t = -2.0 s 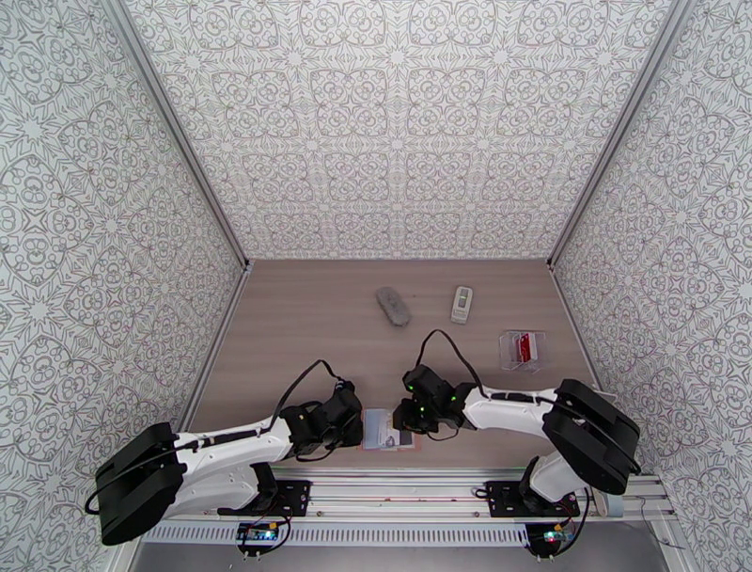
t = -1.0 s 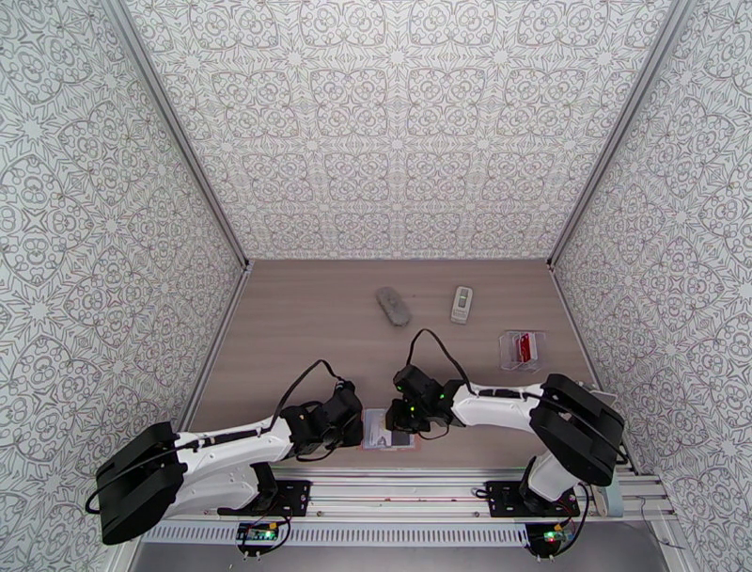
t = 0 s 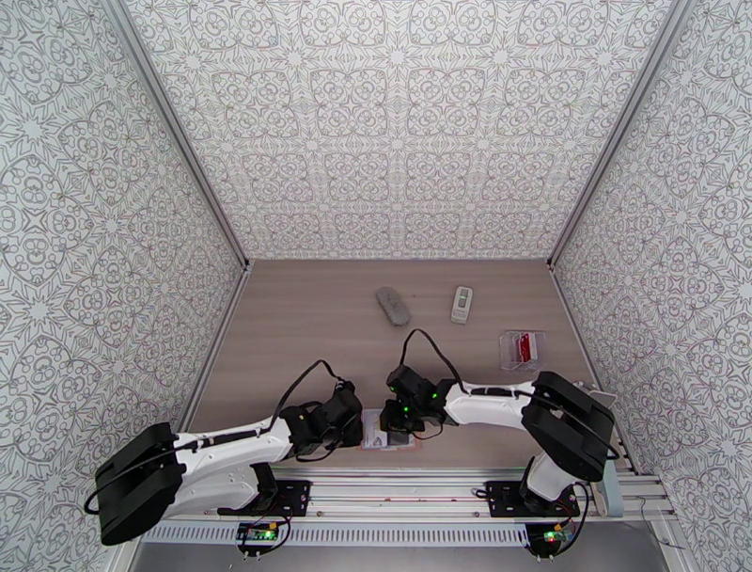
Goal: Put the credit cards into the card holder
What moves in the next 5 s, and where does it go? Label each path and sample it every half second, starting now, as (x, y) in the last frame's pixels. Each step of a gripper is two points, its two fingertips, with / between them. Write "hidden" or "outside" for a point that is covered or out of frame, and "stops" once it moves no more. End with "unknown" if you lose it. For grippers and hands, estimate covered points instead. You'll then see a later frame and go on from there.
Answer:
right gripper: (380, 421)/(380, 427) (378, 417)/(378, 423) (395, 413)/(395, 419) (394, 425)/(397, 430) (392, 432)/(396, 435) (391, 435)/(396, 438) (392, 435)/(396, 438) (394, 435)/(398, 437) (400, 433)/(405, 435) (407, 433)/(412, 435) (408, 431)/(412, 434)

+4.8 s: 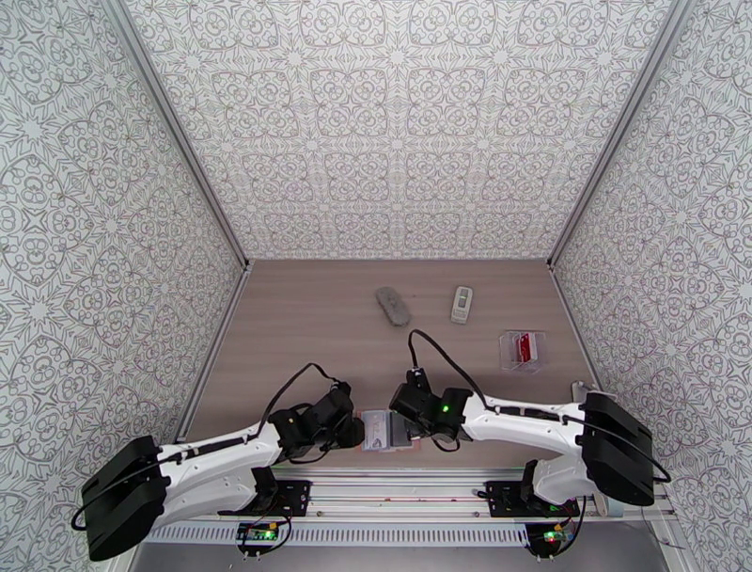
left gripper: (363, 427)/(363, 433) (369, 426)/(369, 432) (375, 424)/(375, 430) (375, 424)/(375, 430) (376, 424)/(376, 430) (381, 421)/(381, 427) (389, 417)/(389, 423) (397, 419)/(397, 425) stops

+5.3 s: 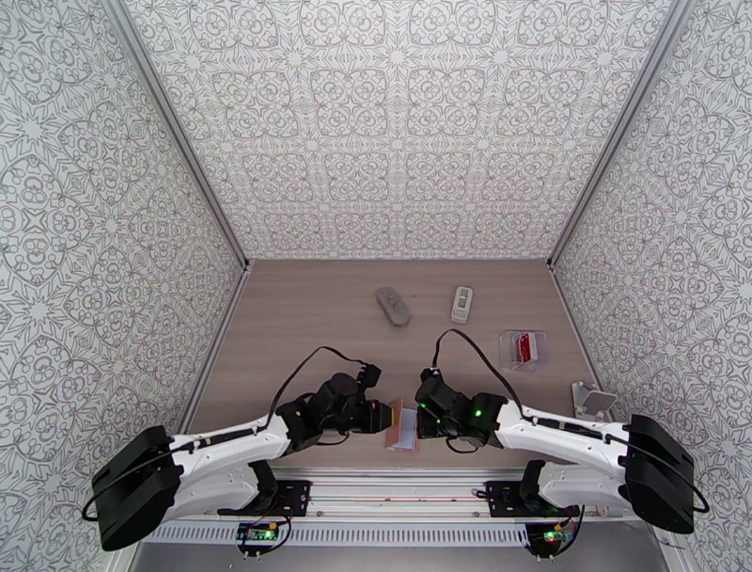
left gripper: (392, 413)/(392, 419) (401, 427)/(401, 433) (405, 428)/(405, 434) (400, 421)/(400, 427) (396, 423)/(396, 429) stops
right gripper: (418, 424)/(418, 430) (418, 424)/(418, 430) (412, 425)/(412, 431) (408, 425)/(408, 431) stops

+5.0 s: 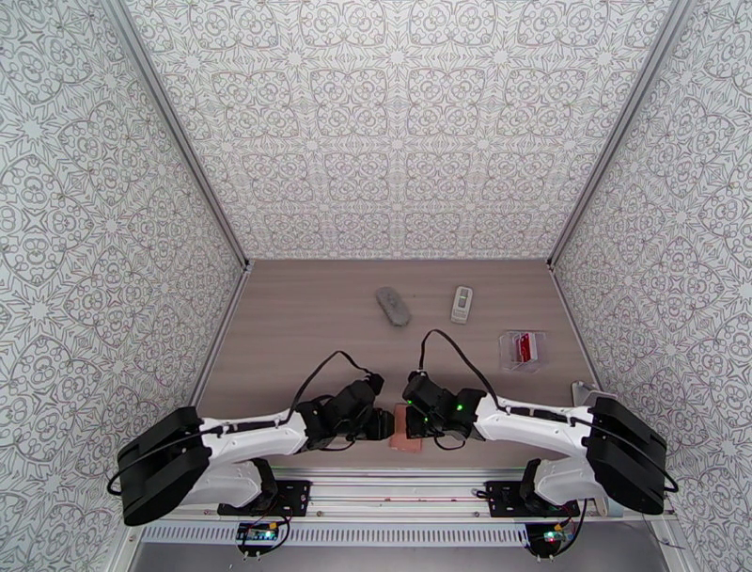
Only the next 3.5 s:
left gripper: (394, 420)/(394, 426) (382, 410)/(382, 415) (340, 380)/(342, 386) (307, 369)/(320, 371) (277, 361)/(303, 359) (247, 354)/(286, 347) (249, 334)/(293, 327) (250, 330)/(296, 323)
right gripper: (407, 423)/(407, 428) (396, 413)/(396, 419) (429, 375)/(427, 381) (455, 357)/(465, 365) (478, 345)/(505, 354) (502, 333)/(544, 344) (496, 324)/(541, 333) (494, 323)/(540, 332)

